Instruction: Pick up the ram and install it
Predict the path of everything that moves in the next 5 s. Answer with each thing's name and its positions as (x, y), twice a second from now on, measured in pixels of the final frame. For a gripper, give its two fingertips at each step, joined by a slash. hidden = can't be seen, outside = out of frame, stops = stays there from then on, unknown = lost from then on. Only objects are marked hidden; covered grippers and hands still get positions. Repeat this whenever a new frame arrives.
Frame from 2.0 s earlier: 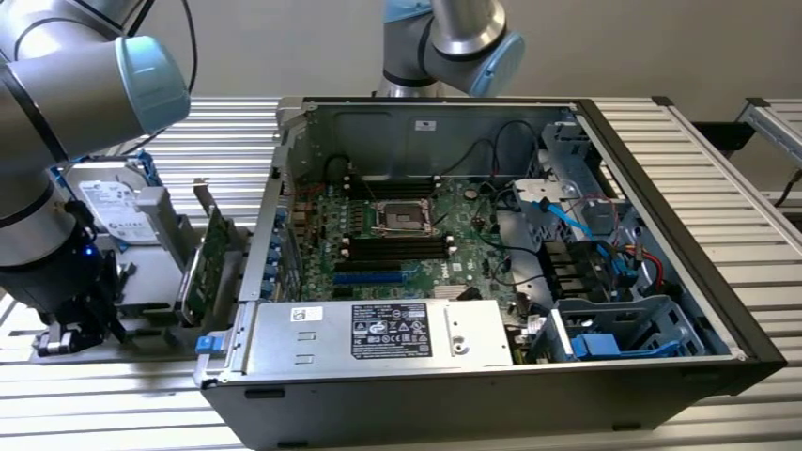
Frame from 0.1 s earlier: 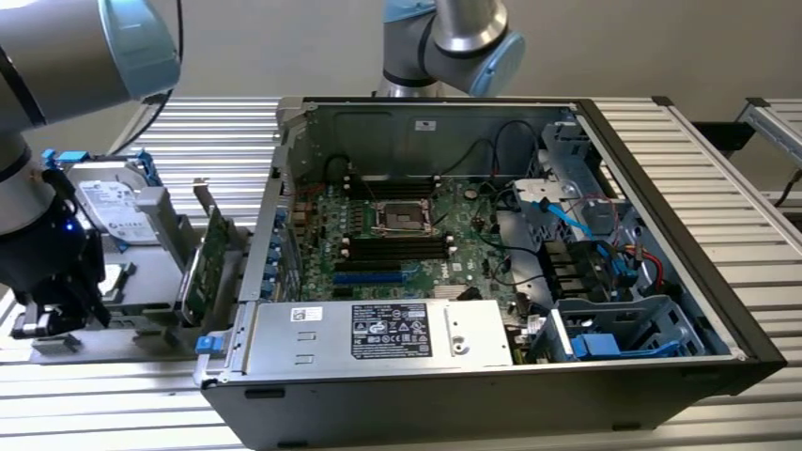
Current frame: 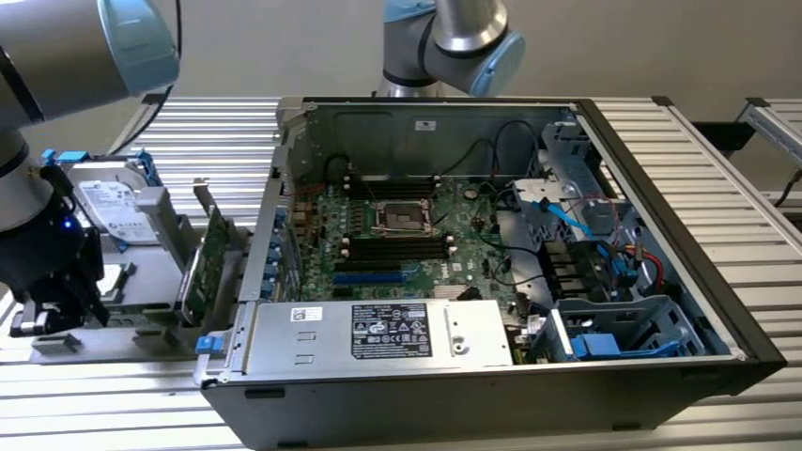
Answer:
green RAM stick: (86, 321) (76, 314) (69, 306) (65, 297) (64, 286) (65, 275) (70, 266) (76, 256) (83, 246) (91, 237) (100, 226)
gripper: (98, 321)/(97, 324) (91, 313)/(90, 316) (86, 305)/(85, 308) (82, 295)/(81, 298) (82, 284)/(81, 287) (84, 275)/(83, 278) (87, 265)/(86, 268) (95, 255)/(93, 258) (103, 245)/(101, 248) (110, 236)/(109, 239) (120, 225)/(119, 228)

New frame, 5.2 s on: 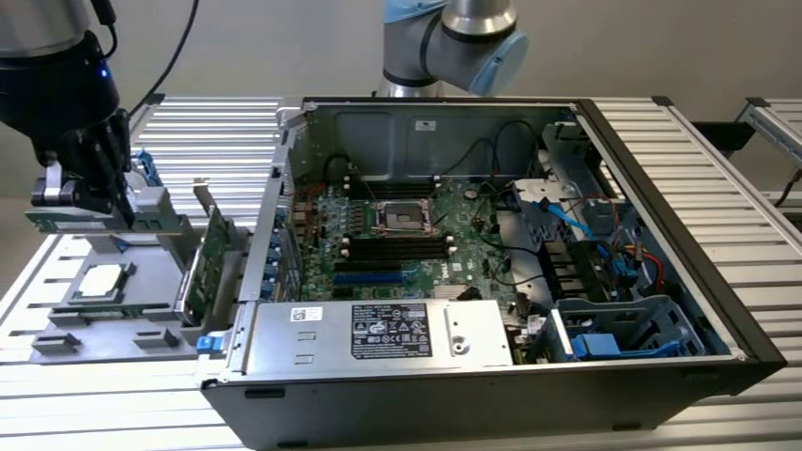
green RAM stick: (104, 222) (114, 213) (125, 205) (136, 198) (147, 191) (159, 184) (171, 178) (186, 174) (202, 170) (219, 166) (237, 164)
gripper: (124, 222)/(122, 224) (132, 213)/(131, 215) (141, 205)/(140, 207) (149, 197)/(148, 199) (158, 189)/(158, 192) (172, 184)/(171, 186) (187, 179)/(186, 181) (202, 174)/(202, 177) (218, 170)/(217, 172) (234, 166)/(234, 169) (252, 164)/(252, 167)

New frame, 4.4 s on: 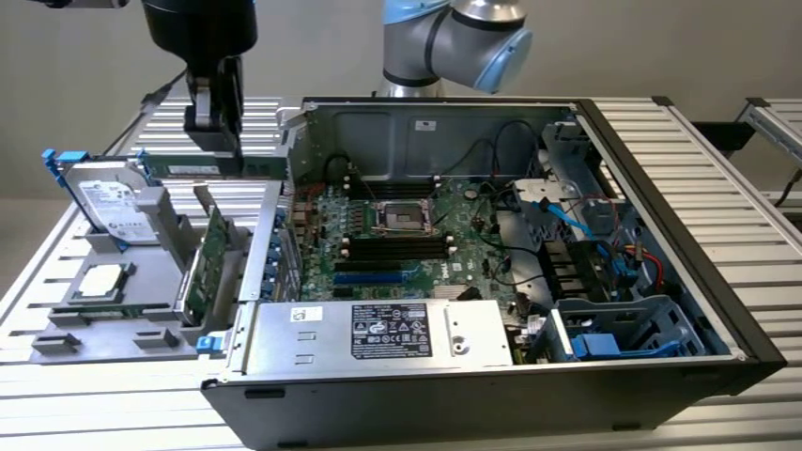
green RAM stick: (215, 167) (233, 164) (251, 162) (269, 160) (288, 159) (307, 157) (326, 156) (341, 154) (356, 154) (373, 158) (383, 162)
gripper: (231, 167)/(231, 170) (248, 164)/(248, 167) (266, 162)/(266, 165) (284, 160)/(284, 162) (303, 158)/(303, 161) (322, 157)/(322, 159) (340, 156)/(340, 158) (353, 153)/(353, 156) (365, 153)/(366, 155) (382, 156)/(383, 158) (395, 161)/(396, 163)

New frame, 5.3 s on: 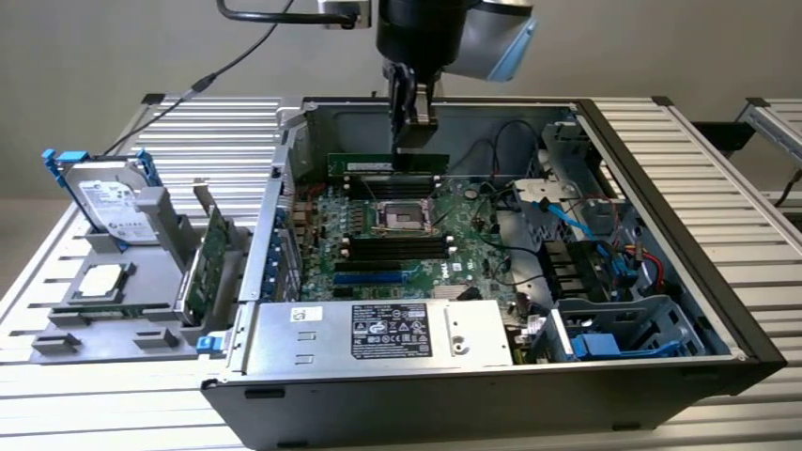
green RAM stick: (388, 164) (392, 169) (395, 174) (398, 179) (401, 184) (402, 190) (402, 195) (402, 200) (402, 207) (402, 211) (402, 214)
gripper: (400, 163)/(400, 165) (404, 168)/(404, 170) (406, 173)/(407, 175) (409, 178)/(410, 181) (411, 184)/(412, 186) (412, 190)/(413, 192) (413, 195)/(413, 197) (413, 200)/(413, 202) (413, 205)/(413, 207) (413, 210)/(413, 212) (413, 215)/(413, 217)

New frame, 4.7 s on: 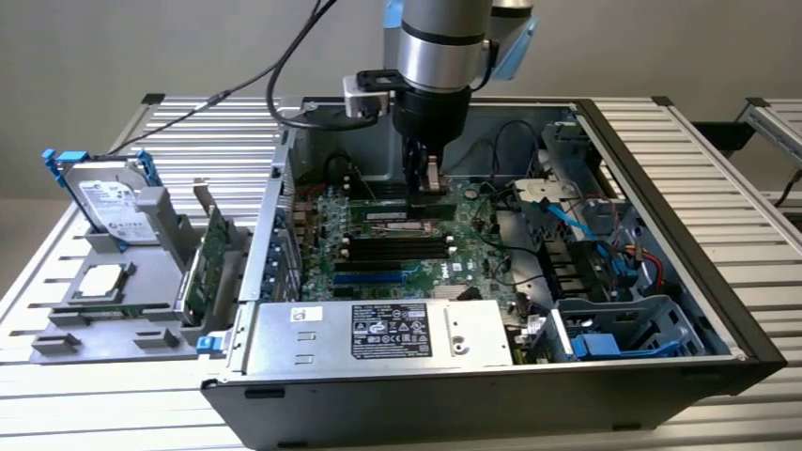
green RAM stick: (402, 213) (402, 215) (402, 217) (402, 217) (402, 217) (402, 220) (402, 223) (401, 226) (400, 229) (400, 233) (400, 236)
gripper: (413, 212)/(413, 214) (412, 216)/(413, 218) (412, 216)/(413, 218) (412, 216)/(413, 218) (412, 216)/(413, 218) (412, 216)/(413, 218) (411, 218)/(412, 220) (411, 223)/(411, 225) (410, 228)/(411, 230) (409, 232)/(410, 234) (409, 235)/(410, 237)

